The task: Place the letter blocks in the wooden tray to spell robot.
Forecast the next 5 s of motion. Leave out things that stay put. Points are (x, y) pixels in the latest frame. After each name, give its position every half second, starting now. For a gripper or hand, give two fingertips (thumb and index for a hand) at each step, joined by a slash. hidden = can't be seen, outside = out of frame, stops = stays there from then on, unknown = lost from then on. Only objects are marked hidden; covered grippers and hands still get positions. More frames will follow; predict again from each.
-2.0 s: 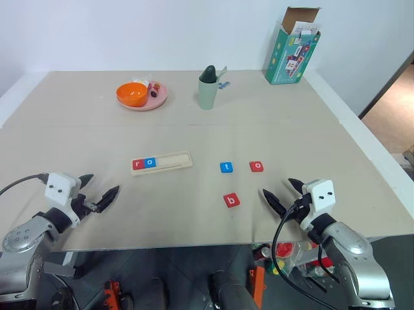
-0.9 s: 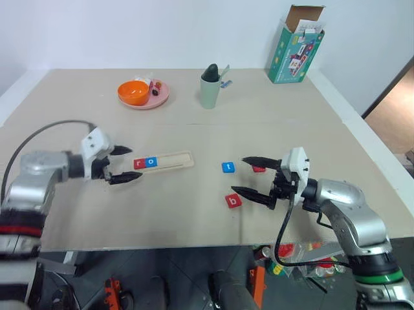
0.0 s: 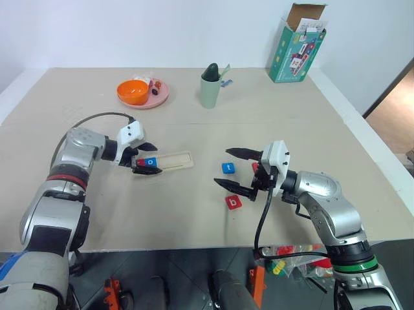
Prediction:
wooden tray: (162, 163) (162, 163) (162, 163) (161, 163) (173, 179) (185, 189) stops
red letter r block: (138, 164) (138, 164) (138, 164) (138, 166) (149, 177) (160, 185) (159, 189) stops
blue letter o block: (150, 162) (150, 162) (150, 162) (150, 163) (162, 177) (173, 185) (171, 189) stops
left gripper: (158, 149)/(162, 170) (155, 154)/(161, 174) (153, 154)/(160, 174) (151, 155)/(158, 173) (166, 169)/(166, 189) (179, 177)/(177, 200) (177, 180)/(177, 203) (175, 179)/(174, 205) (171, 178)/(170, 211) (177, 197)/(184, 232) (177, 200)/(186, 234)
right gripper: (225, 150)/(213, 179) (226, 156)/(214, 184) (229, 157)/(217, 185) (230, 158)/(217, 185) (228, 156)/(215, 185) (226, 158)/(214, 186) (226, 158)/(214, 186) (226, 160)/(215, 188) (236, 170)/(234, 201) (226, 184)/(229, 214) (226, 192)/(228, 201)

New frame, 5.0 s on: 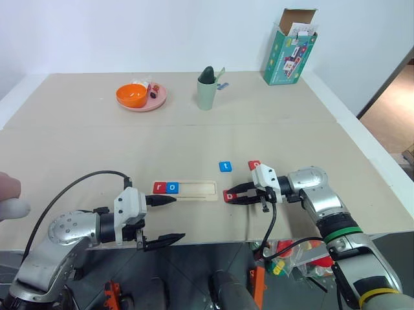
left gripper: (177, 200)/(186, 234) (178, 203)/(186, 238) (179, 205)/(187, 240) (181, 205)/(189, 241) (182, 206)/(190, 242) (182, 206)/(189, 242) (182, 206)/(189, 242) (182, 207)/(189, 243) (182, 208)/(188, 244) stops
right gripper: (226, 192)/(228, 201) (223, 189)/(224, 198) (225, 180)/(228, 205) (226, 181)/(228, 208) (222, 183)/(224, 209) (222, 179)/(223, 206) (223, 178)/(223, 205) (227, 177)/(224, 203) (232, 176)/(226, 201) (228, 181)/(224, 206) (225, 184)/(223, 209)
human hand on the left: (17, 186)/(12, 198) (12, 182)/(6, 195) (13, 184)/(8, 197) (24, 188)/(17, 201) (25, 191)/(18, 204) (27, 198)/(19, 211) (26, 203)/(18, 216) (19, 220)/(11, 235) (12, 238)/(5, 254) (21, 224)/(14, 240) (25, 218)/(17, 234)

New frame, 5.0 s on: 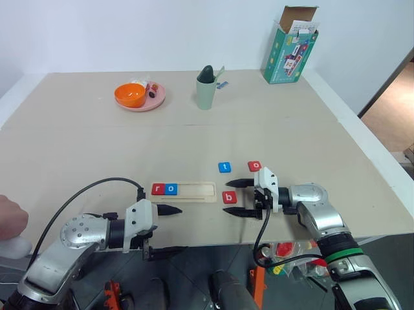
red letter b block: (230, 196) (230, 196) (230, 196) (230, 196) (230, 196) (226, 193) (209, 180) (188, 190) (185, 189) stops
left gripper: (182, 211)/(188, 247) (182, 211)/(188, 247) (182, 211)/(188, 247) (182, 209)/(188, 244) (180, 200)/(191, 232) (176, 197)/(189, 228) (163, 188)/(180, 214) (153, 188)/(172, 212) (154, 189)/(174, 214) (156, 191)/(175, 215) (157, 193)/(175, 217)
right gripper: (225, 184)/(223, 209) (224, 181)/(221, 203) (233, 166)/(222, 187) (228, 178)/(227, 202) (226, 186)/(226, 208) (223, 187)/(222, 200) (205, 173)/(204, 187) (186, 183)/(184, 195) (182, 181)/(180, 195) (182, 181)/(180, 196) (181, 178)/(179, 198)
human hand on the left: (25, 218)/(17, 234) (6, 220)/(1, 232) outside (15, 210)/(8, 225) (23, 205)/(16, 220) (27, 203)/(19, 219) outside outside outside outside outside

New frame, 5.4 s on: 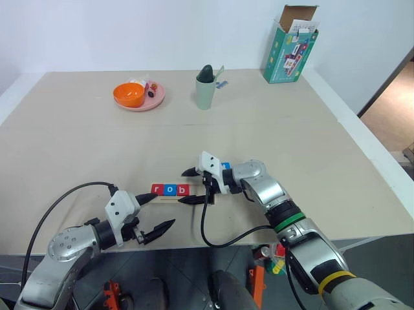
red letter o block: hidden (256, 167) (256, 167) (255, 166) (253, 166) (252, 177) (245, 181) (239, 185) (236, 187) (236, 187) (230, 187)
left gripper: (158, 194)/(175, 219) (168, 193)/(180, 223) (177, 188)/(187, 220) (180, 187)/(190, 220) (180, 188)/(190, 221) (178, 191)/(189, 223) (176, 194)/(186, 226) (176, 195)/(185, 227) (177, 195)/(185, 227) (179, 198)/(187, 231) (176, 197)/(185, 229)
right gripper: (181, 175)/(177, 200) (236, 124)/(217, 140) (260, 148)/(241, 150) (261, 162)/(246, 163) (259, 164)/(246, 167) (259, 175)/(245, 179) (252, 178)/(237, 182) (251, 160)/(234, 174) (241, 162)/(234, 190) (234, 175)/(234, 199) (226, 181)/(225, 194)

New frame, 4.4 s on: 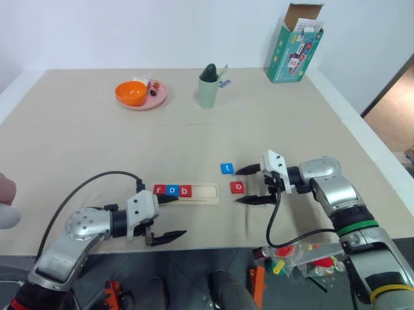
red letter o block: (236, 187) (235, 188) (209, 185) (202, 188) (198, 190) stops
blue letter t block: (226, 167) (226, 167) (226, 167) hidden hidden hidden (226, 167) (226, 167) (227, 167) (236, 178) (243, 189)
left gripper: (179, 198)/(187, 231) (177, 198)/(186, 231) (169, 192)/(181, 221) (169, 190)/(182, 220) (169, 190)/(181, 219) (169, 192)/(181, 221) (169, 194)/(181, 223) (171, 195)/(182, 225) (173, 195)/(183, 226) (172, 198)/(181, 229) (171, 200)/(180, 231)
right gripper: (235, 173)/(235, 200) (231, 181)/(230, 194) (205, 178)/(204, 192) (199, 181)/(197, 194) (194, 182)/(193, 196) (192, 182)/(191, 196) (205, 153)/(196, 170) (219, 149)/(206, 163) (227, 160)/(216, 168) (240, 172)/(229, 181) (248, 183)/(237, 193)

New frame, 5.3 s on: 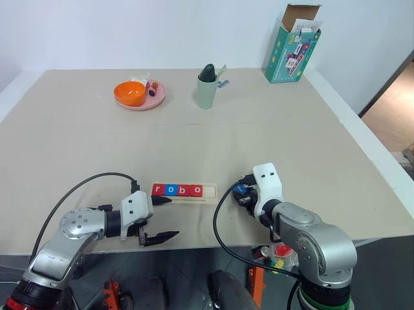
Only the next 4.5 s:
blue letter t block: (239, 189) (239, 190) (239, 190) (239, 190) (239, 190) (233, 188) (215, 186) (211, 190) stops
left gripper: (172, 200)/(180, 231) (174, 200)/(181, 231) (176, 199)/(183, 230) (173, 203)/(180, 234) (172, 203)/(179, 234) (170, 203)/(177, 234) (170, 199)/(179, 230) (171, 187)/(184, 214) (170, 189)/(184, 216) (170, 191)/(184, 218)
right gripper: (245, 183)/(234, 193) (240, 175)/(232, 193) (234, 167)/(232, 191) (233, 176)/(237, 202) (232, 180)/(234, 200) (227, 182)/(228, 195) (210, 180)/(209, 193) (206, 183)/(204, 197) (205, 182)/(202, 198) (203, 180)/(200, 199)
human hand on the left: outside outside (25, 184)/(18, 199) (39, 183)/(32, 197) (44, 184)/(36, 198) (12, 189)/(6, 203) outside outside outside outside

